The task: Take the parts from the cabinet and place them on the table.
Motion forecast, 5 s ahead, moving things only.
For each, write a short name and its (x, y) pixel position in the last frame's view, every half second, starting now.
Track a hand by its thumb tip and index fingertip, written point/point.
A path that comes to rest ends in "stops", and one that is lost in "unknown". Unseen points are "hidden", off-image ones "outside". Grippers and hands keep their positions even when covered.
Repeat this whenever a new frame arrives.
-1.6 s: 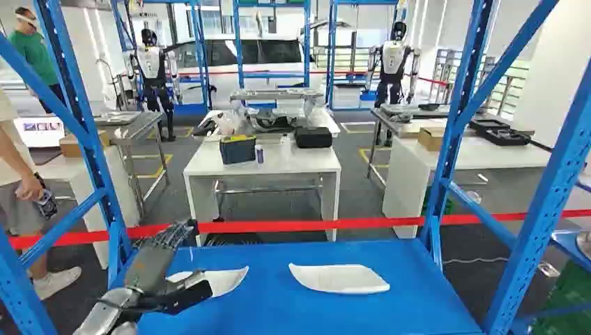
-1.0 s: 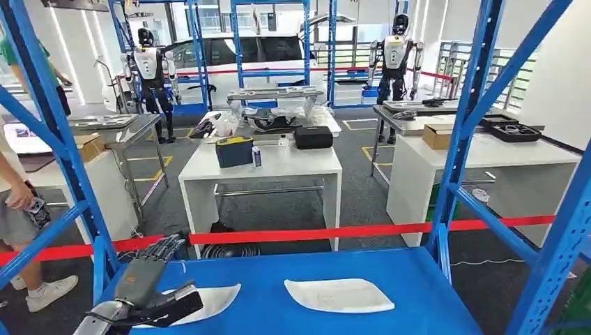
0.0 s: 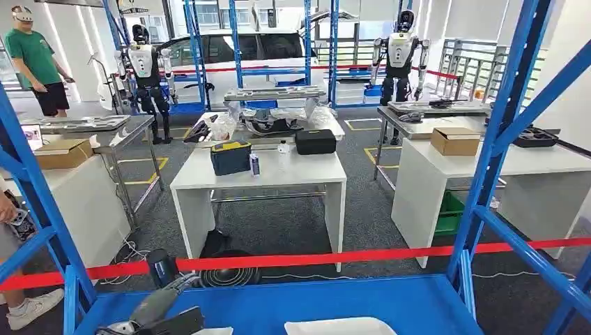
white curved plastic panel: (189, 333) (189, 334) (189, 334) (189, 334) (189, 334) (189, 334) (189, 334) hidden hidden (151, 294) (121, 297)
left robot hand: (192, 313)/(198, 275) (183, 318)/(200, 281) (174, 323)/(202, 287) (168, 326)/(203, 291) outside outside outside outside outside (163, 328)/(139, 306) outside

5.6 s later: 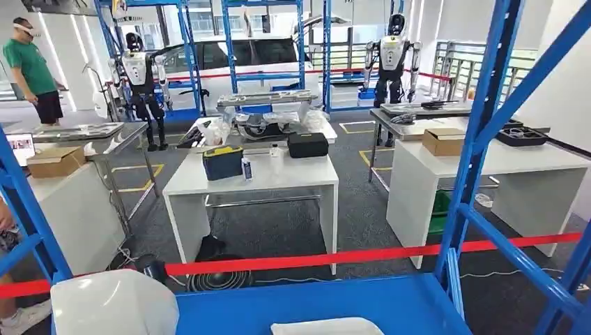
white curved plastic panel: (115, 315) (112, 324) (130, 326) (141, 324) (138, 323) hidden hidden hidden hidden hidden hidden

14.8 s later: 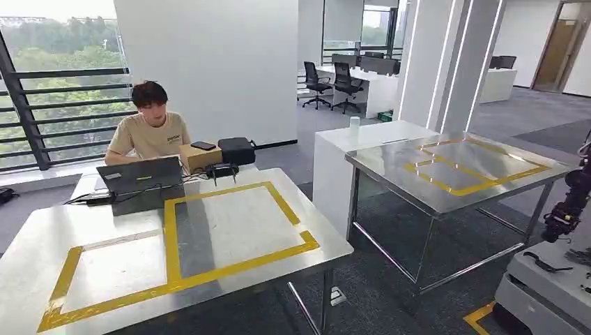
white curved plastic panel: hidden hidden hidden hidden hidden hidden hidden hidden (159, 320) (172, 330) (172, 329)
left robot hand: outside outside outside outside outside outside outside outside (173, 331)/(157, 325) (169, 332)/(172, 311) (165, 333)/(166, 311)

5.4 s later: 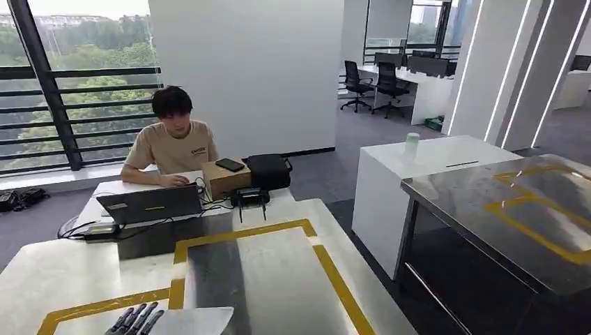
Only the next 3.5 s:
white curved plastic panel: (173, 329) (169, 318) (164, 305) (168, 284) (179, 264) (179, 248) (198, 232) (191, 222)
left robot hand: (162, 334)/(163, 312) (150, 334)/(148, 320) (143, 334)/(139, 326) outside outside outside outside outside

